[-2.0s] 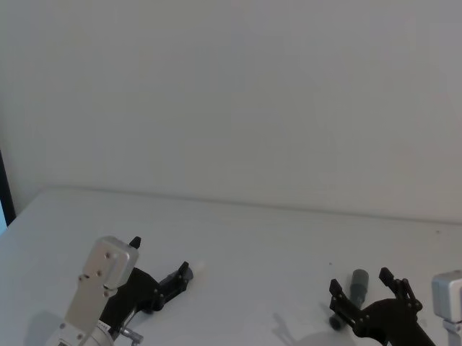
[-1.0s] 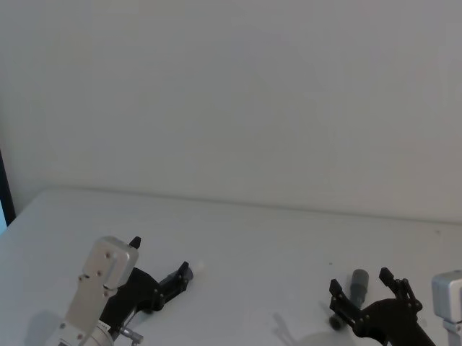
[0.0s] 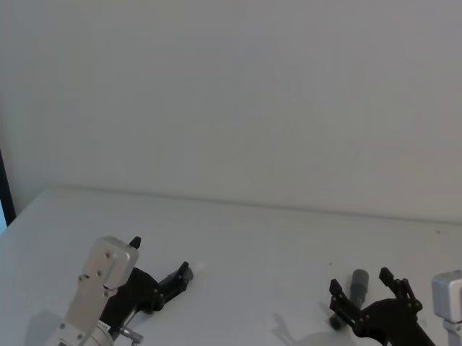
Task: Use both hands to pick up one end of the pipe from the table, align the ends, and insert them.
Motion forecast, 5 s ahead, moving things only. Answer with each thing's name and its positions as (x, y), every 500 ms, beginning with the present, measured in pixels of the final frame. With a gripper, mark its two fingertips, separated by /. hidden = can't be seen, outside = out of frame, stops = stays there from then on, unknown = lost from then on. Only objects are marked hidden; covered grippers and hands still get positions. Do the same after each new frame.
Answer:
robot's left gripper: (141, 239)/(186, 265) (141, 239)/(186, 265) (143, 242)/(187, 267) (142, 250)/(184, 277) (140, 246)/(178, 277) (137, 239)/(173, 269) (140, 245)/(174, 274) (147, 245)/(177, 276) (150, 245)/(179, 274) (154, 249)/(182, 277) (158, 251)/(184, 281)

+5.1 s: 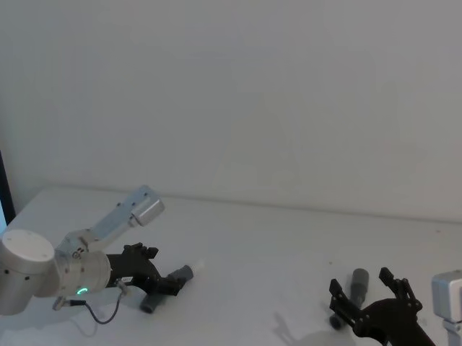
robot's left gripper: (158, 252)/(184, 282) (162, 257)/(187, 286) (164, 258)/(190, 287) (168, 258)/(194, 286) (175, 264)/(191, 281) (179, 268)/(186, 276) (180, 269)/(185, 275) (180, 270)/(184, 274) (176, 265)/(191, 282) (170, 259)/(196, 287) (171, 262)/(197, 290)

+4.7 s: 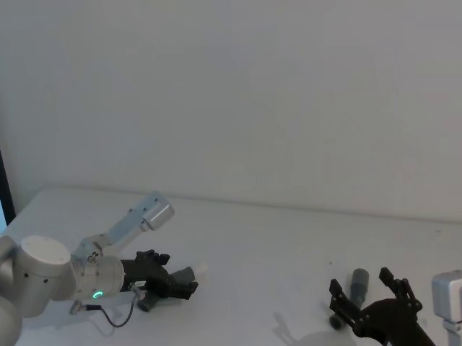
gray pipe with white connector: (172, 284) (172, 284) (172, 284) (173, 285) (177, 288) stops
robot's left gripper: (170, 259)/(196, 287) (172, 265)/(198, 292) (173, 267)/(199, 294) (178, 272)/(196, 291) (182, 277)/(190, 286) stops
robot's right gripper: (331, 283)/(380, 269) (331, 283)/(380, 270) (331, 283)/(380, 269) (331, 283)/(380, 270) (331, 283)/(380, 269) (331, 283)/(380, 269) (333, 276)/(382, 263) (341, 275)/(390, 261) (347, 279)/(392, 265) (336, 279)/(380, 267) (337, 274)/(382, 264)

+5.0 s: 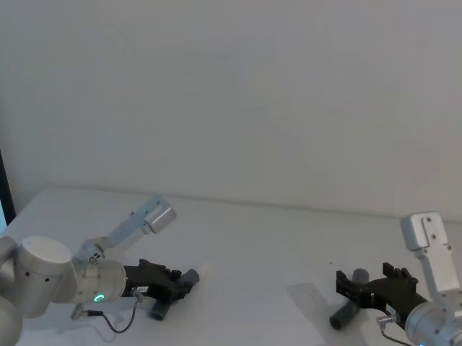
robot's right gripper: (337, 274)/(382, 264) (334, 276)/(378, 267) (336, 274)/(379, 266) (341, 277)/(385, 272) (340, 286)/(384, 281) (337, 288)/(381, 284) (337, 292)/(380, 289) (340, 294)/(375, 291) (350, 294)/(365, 293) (355, 294)/(361, 294) (356, 294)/(360, 294)

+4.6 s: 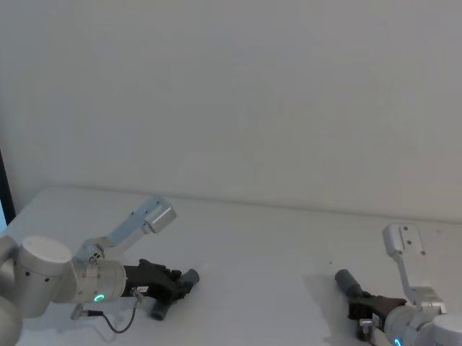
gray pipe with white connector: (179, 290) (179, 290) (179, 290) (177, 287) (176, 274) (181, 263) (188, 253) (196, 247) (204, 247) (211, 249) (217, 253)
gray pipe with open socket: (358, 303) (358, 303) (359, 303) (359, 302) (360, 294) (361, 282) (359, 278) (354, 282) (351, 284) stops
robot's left gripper: (182, 277)/(190, 286) (181, 277)/(190, 286) (182, 277)/(190, 286) (179, 276)/(188, 285) (180, 261)/(187, 272) (188, 250)/(194, 262) (197, 240)/(201, 254) (206, 234)/(208, 248) (214, 232)/(215, 248) (222, 237)/(220, 253) (228, 242)/(226, 258)
robot's right gripper: (355, 294)/(361, 294) (356, 294)/(360, 294) (356, 294)/(360, 294) (356, 294)/(360, 294) (357, 284)/(361, 283) (358, 272)/(362, 272) (354, 270)/(357, 269) (350, 276)/(352, 274) (349, 284)/(351, 281) (349, 283)/(351, 280) (348, 280)/(350, 277)

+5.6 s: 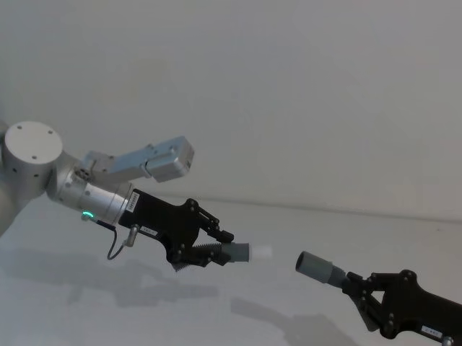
gray pipe with white connector: (222, 254) (224, 253) (227, 254) (230, 253) (234, 252) (237, 252) stops
gray pipe with open socket: (344, 285) (338, 285) (334, 285) stops
robot's left gripper: (233, 243)/(230, 259) (236, 243)/(232, 259) (239, 243)/(235, 259) (243, 242)/(239, 258) (247, 242)/(243, 257) (249, 241)/(245, 257) stops
robot's right gripper: (343, 283)/(344, 280) (336, 284)/(338, 280) (333, 283)/(334, 280) (331, 281)/(333, 278) (330, 280)/(332, 277) (329, 279)/(331, 276) (328, 280)/(330, 277) (327, 280)/(329, 277) (328, 279)/(330, 276) stops

